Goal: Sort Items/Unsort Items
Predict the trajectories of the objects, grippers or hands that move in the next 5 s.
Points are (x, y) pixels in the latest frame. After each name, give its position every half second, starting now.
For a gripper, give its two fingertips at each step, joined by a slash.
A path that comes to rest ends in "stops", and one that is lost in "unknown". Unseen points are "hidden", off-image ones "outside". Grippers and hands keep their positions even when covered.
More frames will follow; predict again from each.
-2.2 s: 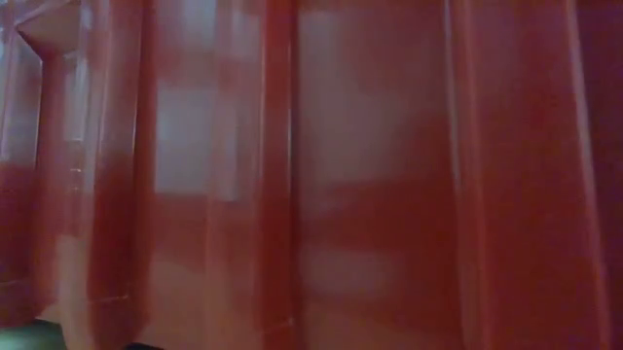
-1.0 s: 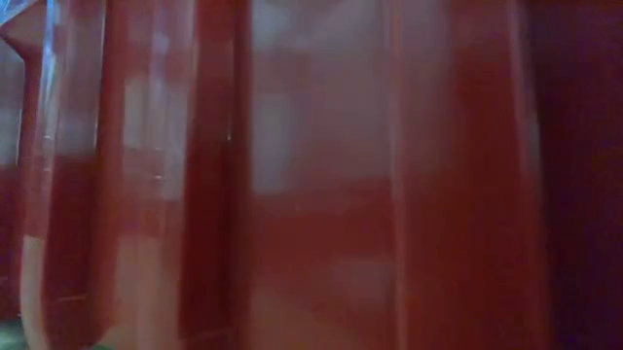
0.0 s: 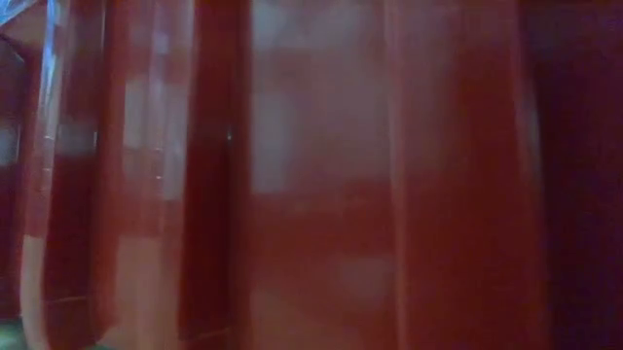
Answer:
red ribbed plastic bin: (312, 174) (317, 169) (321, 165) (321, 165) (320, 165) (320, 165) (320, 165) (319, 161) (315, 150) (297, 125) (308, 89)
gray slotted divider stack: hidden hidden (419, 282) (419, 282) (419, 282) (419, 282) (419, 282) (419, 282) (419, 282) (419, 282) (457, 282)

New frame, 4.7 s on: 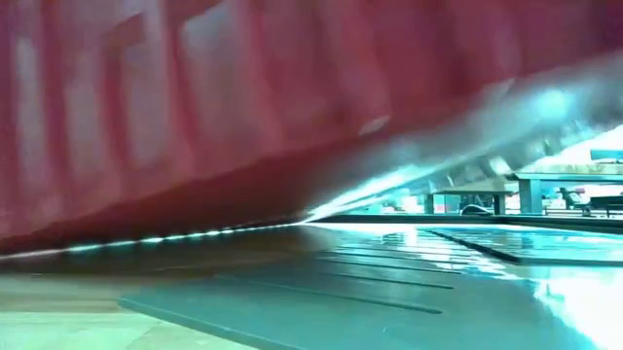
red ribbed plastic bin: (268, 92) (335, 86) (385, 88) (370, 93) (327, 97) (329, 122) (339, 130) stops
gray slotted divider stack: (419, 282) (482, 282) (552, 277) (587, 264) (569, 255) stops

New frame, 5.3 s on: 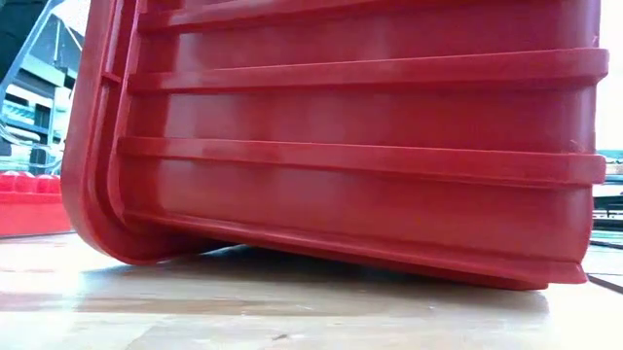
red ribbed plastic bin: (341, 131) (341, 131) (341, 131) (348, 130) (382, 127) (442, 123) (485, 121) (469, 117) (458, 117) (455, 117) (451, 117)
gray slotted divider stack: (569, 255) (569, 255) (569, 255) (569, 255) (574, 254) (586, 251) (598, 252) (591, 247) (574, 242) stops
black robot gripper: outside outside outside outside outside outside outside (370, 23)/(366, 45) (368, 99)/(365, 120) (386, 120)/(384, 140) (398, 126)/(396, 144)

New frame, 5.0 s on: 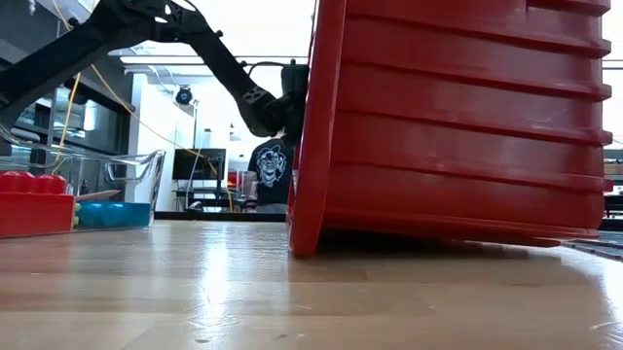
red ribbed plastic bin: (451, 117) (379, 100) (397, 86) (438, 73) (410, 80) (399, 83) (410, 81) (428, 78) (389, 86) (370, 122) (366, 127)
gray slotted divider: hidden hidden hidden hidden hidden hidden hidden (195, 17) (180, 24) hidden hidden
black robot gripper: (399, 126)/(397, 144) (391, 106)/(389, 120) (394, 100)/(392, 111) (399, 97)/(397, 107) (389, 104)/(387, 114) (358, 75)/(356, 85) outside outside outside outside outside

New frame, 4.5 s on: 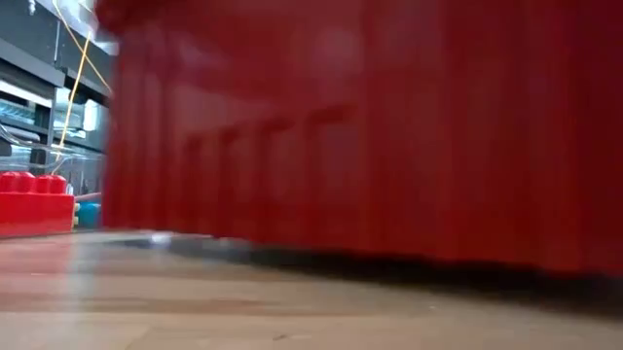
red ribbed plastic bin: (370, 122) (366, 127) (363, 132) (360, 136) (359, 135) (352, 135) (349, 136) (349, 136) (349, 136) (347, 136) (327, 133)
clear container with toy blocks: (74, 190) (74, 190) (74, 190) (74, 190) (72, 190) (60, 187) (54, 185) stops

